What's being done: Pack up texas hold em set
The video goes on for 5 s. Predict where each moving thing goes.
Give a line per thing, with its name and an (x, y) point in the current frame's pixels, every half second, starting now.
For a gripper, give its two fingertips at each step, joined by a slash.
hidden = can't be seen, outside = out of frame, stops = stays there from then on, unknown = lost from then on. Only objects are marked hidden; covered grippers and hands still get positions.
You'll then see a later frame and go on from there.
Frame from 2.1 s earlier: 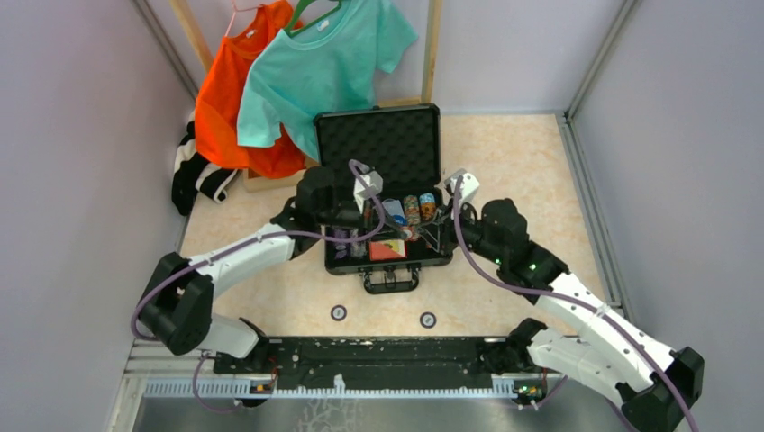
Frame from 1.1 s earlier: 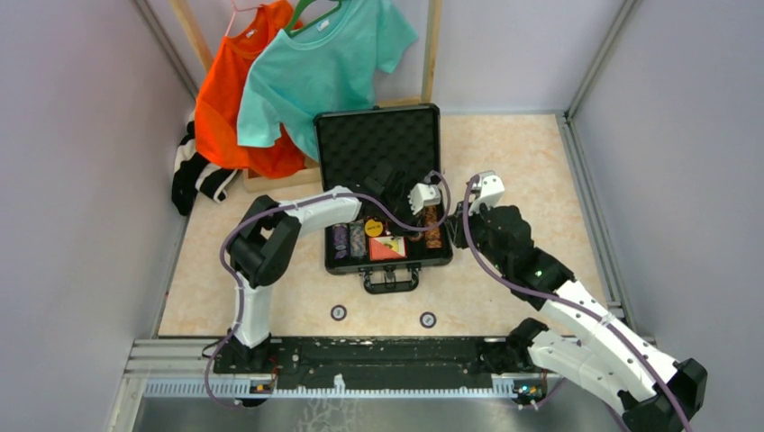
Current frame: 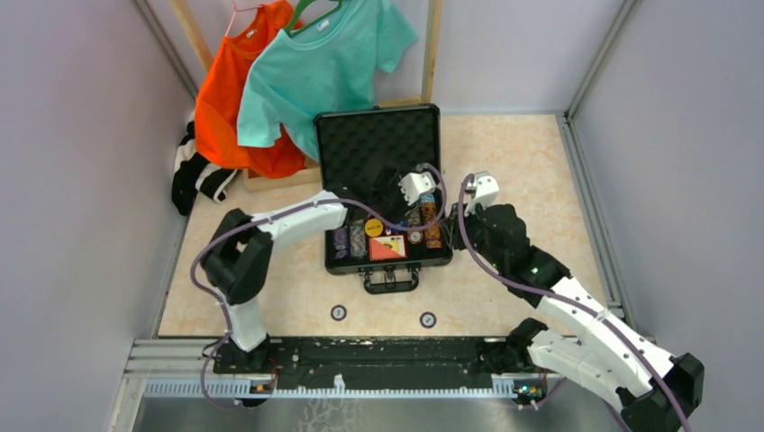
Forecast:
robot's left gripper: (405, 206)/(409, 216) (335, 181)/(368, 196) (260, 226)/(288, 210) (260, 229)/(285, 209) (260, 230)/(285, 210) stops
robot's right gripper: (440, 220)/(447, 218) (405, 271)/(420, 262) (346, 307)/(361, 292) (330, 316)/(345, 299) (328, 320)/(343, 304) (331, 317)/(340, 307) (329, 320)/(344, 304) (329, 320)/(344, 305) (331, 318)/(343, 307) (332, 318)/(341, 310) (328, 324)/(343, 309)

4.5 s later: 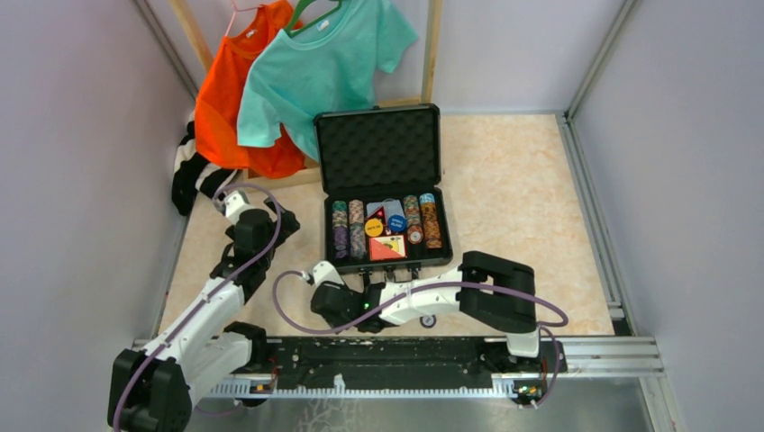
robot's right gripper: (331, 319)/(341, 309) (328, 324)/(342, 309) (331, 322)/(341, 312) (328, 325)/(341, 311) (322, 315)/(337, 300) (316, 310)/(330, 295) (314, 310)/(328, 295) (315, 314)/(329, 299) (317, 312)/(328, 301) (318, 310)/(327, 301) (333, 308)/(342, 299)

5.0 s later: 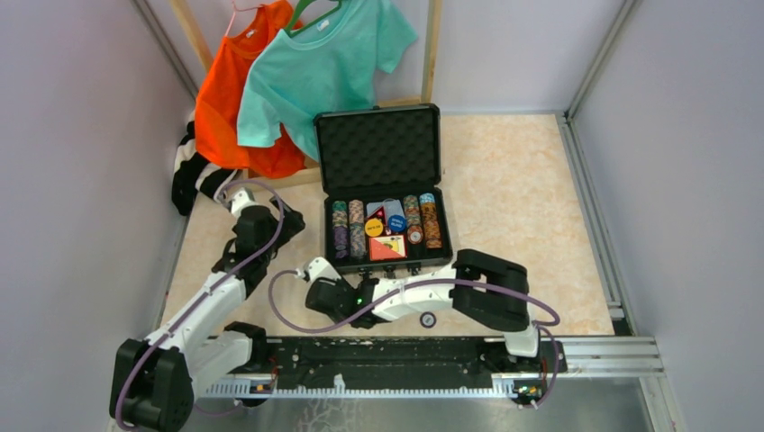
robot's left gripper: (274, 231)/(298, 213) (317, 233)/(338, 221) (328, 230)/(345, 223) (347, 236)/(356, 233) (357, 242)/(362, 240) (362, 246)/(366, 244) (364, 248)/(367, 246) stops
robot's right gripper: (335, 308)/(343, 299) (349, 286)/(359, 278) (358, 261)/(368, 254) (359, 253)/(370, 245) stops

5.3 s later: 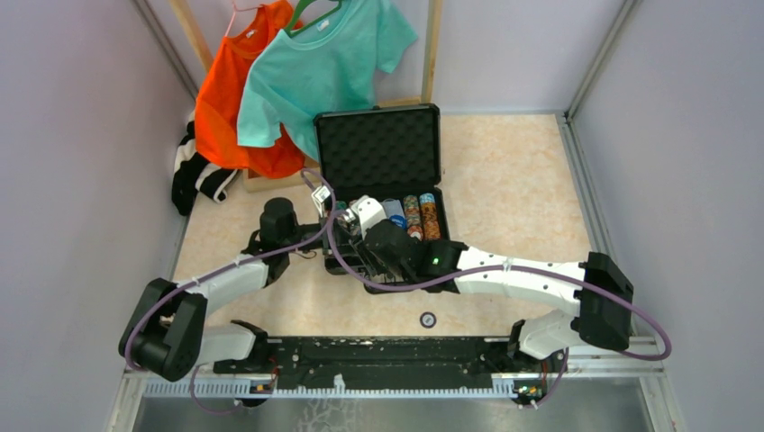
robot's left gripper: (370, 249)/(370, 249) (371, 249)/(371, 249) (378, 263)/(378, 263) (376, 263)/(376, 263) (378, 267)/(378, 267) (374, 244)/(377, 259) (370, 239)/(376, 253) stops
robot's right gripper: (364, 252)/(375, 243) (388, 254)/(402, 243) (382, 258)/(393, 243) (381, 267)/(385, 259) (380, 265)/(380, 264) (392, 255)/(392, 255) (417, 235)/(417, 235) (416, 236)/(417, 236) (416, 238)/(416, 238) stops

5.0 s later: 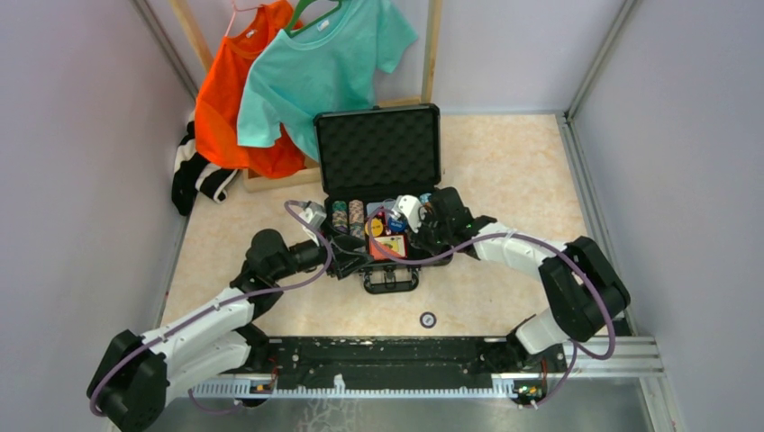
robot's left gripper: (366, 243)/(373, 256) (366, 242)/(373, 256) (365, 242)/(373, 256) (361, 238)/(370, 249) (351, 231)/(364, 236) stops
robot's right gripper: (415, 243)/(415, 243) (414, 240)/(416, 236) (415, 225)/(419, 218) (404, 232)/(429, 210) (422, 296)/(453, 283) (421, 315)/(448, 304) (415, 321)/(440, 310) (414, 322)/(435, 313) (420, 324)/(440, 316) (415, 323)/(435, 316) (416, 322)/(434, 315)

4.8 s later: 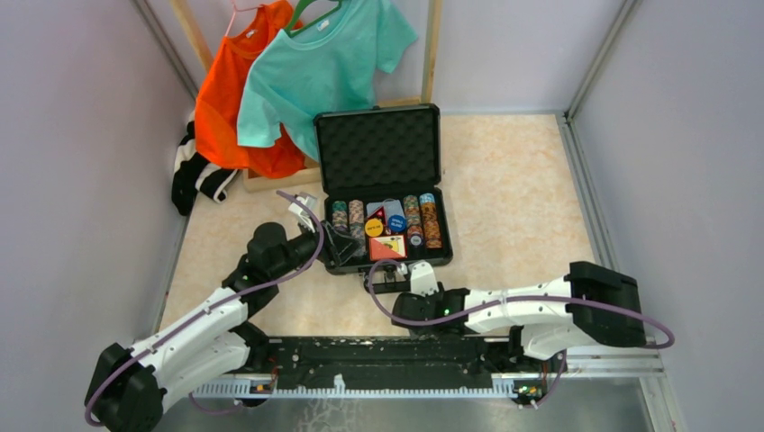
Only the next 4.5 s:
robot's left gripper: (351, 234)/(363, 240) (351, 235)/(364, 241) (352, 235)/(364, 241) (358, 244)/(371, 248) (370, 252)/(383, 255) (385, 263)/(395, 260) (389, 263)/(399, 258) (394, 263)/(401, 258) stops
robot's right gripper: (414, 323)/(434, 315) (417, 322)/(434, 316) (420, 321)/(432, 316) (420, 318)/(432, 314) (423, 302)/(434, 298) (407, 282)/(418, 276) (399, 275)/(410, 268) (394, 269)/(405, 262) stops

